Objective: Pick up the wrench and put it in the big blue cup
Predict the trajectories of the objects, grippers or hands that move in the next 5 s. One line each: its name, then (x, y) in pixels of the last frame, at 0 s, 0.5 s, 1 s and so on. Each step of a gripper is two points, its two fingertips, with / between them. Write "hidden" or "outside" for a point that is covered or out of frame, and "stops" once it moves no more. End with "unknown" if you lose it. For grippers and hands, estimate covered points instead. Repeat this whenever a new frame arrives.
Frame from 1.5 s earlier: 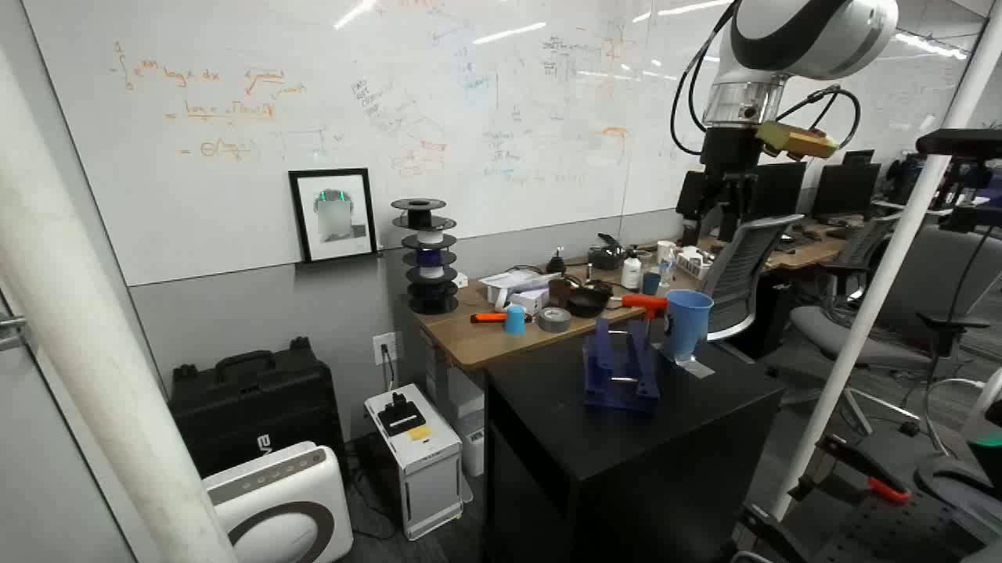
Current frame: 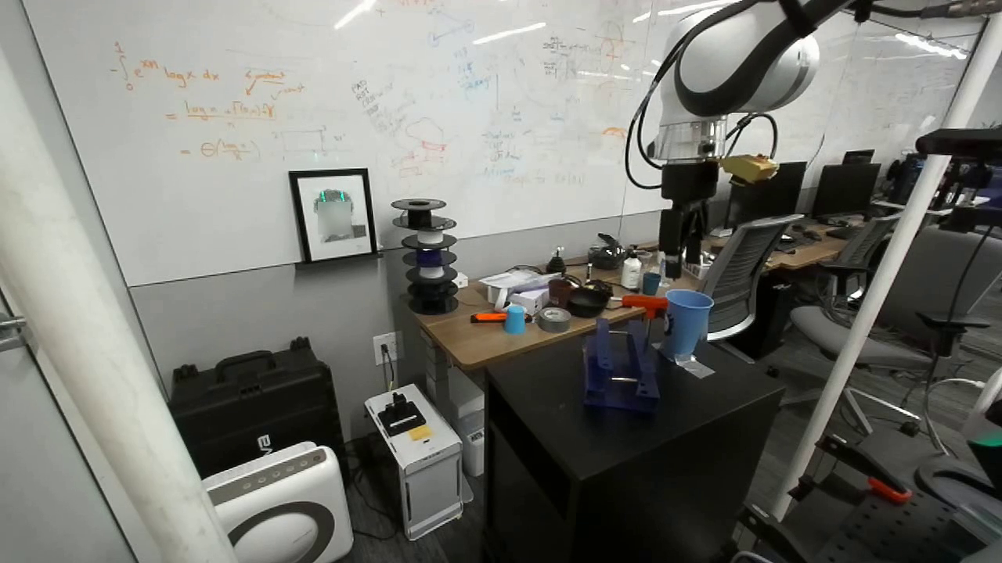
orange T-handle wrench: (645, 332) (645, 332) (645, 332) (644, 329) (645, 313) (652, 281) (660, 250) (676, 232) (704, 234) (706, 263) (703, 289)
gripper: (692, 264)/(674, 278) (661, 279)/(650, 297) (642, 309)/(637, 321) (636, 315)/(636, 318) (636, 303)/(635, 306) (638, 270)/(637, 273) (645, 233)/(644, 236) (679, 214)/(677, 216) (710, 214)/(707, 216) (710, 244)/(707, 246) (713, 276)/(709, 279)

